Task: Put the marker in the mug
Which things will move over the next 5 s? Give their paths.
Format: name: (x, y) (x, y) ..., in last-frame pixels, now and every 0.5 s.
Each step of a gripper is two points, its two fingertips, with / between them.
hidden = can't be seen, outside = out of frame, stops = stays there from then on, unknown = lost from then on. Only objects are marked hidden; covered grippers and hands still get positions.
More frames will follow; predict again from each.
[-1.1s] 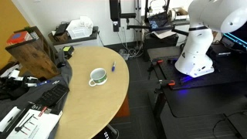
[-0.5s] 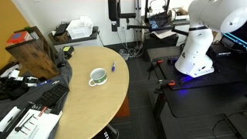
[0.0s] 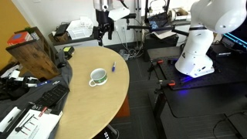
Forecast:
marker with blue cap: (114, 66) (114, 66) (114, 66) (114, 66) (114, 66) (114, 66) (112, 67) (110, 66) (107, 59) (104, 60) (103, 64)
gripper: (109, 39)/(101, 45) (117, 48)/(108, 53) (120, 58)/(110, 62) (120, 58)/(110, 62) (119, 60)/(108, 61) (117, 63)/(108, 65) (114, 65)/(108, 66) (111, 65)/(110, 65) (109, 60)/(107, 60) (105, 62)/(103, 62) (104, 67)/(102, 67)

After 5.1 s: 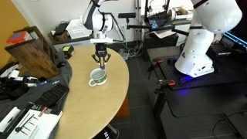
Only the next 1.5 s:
marker with blue cap: (102, 65) (101, 69) (100, 73) (99, 76)
gripper: (104, 68)/(102, 68) (102, 72)/(100, 72) (101, 73)/(98, 73) (103, 71)/(94, 72)

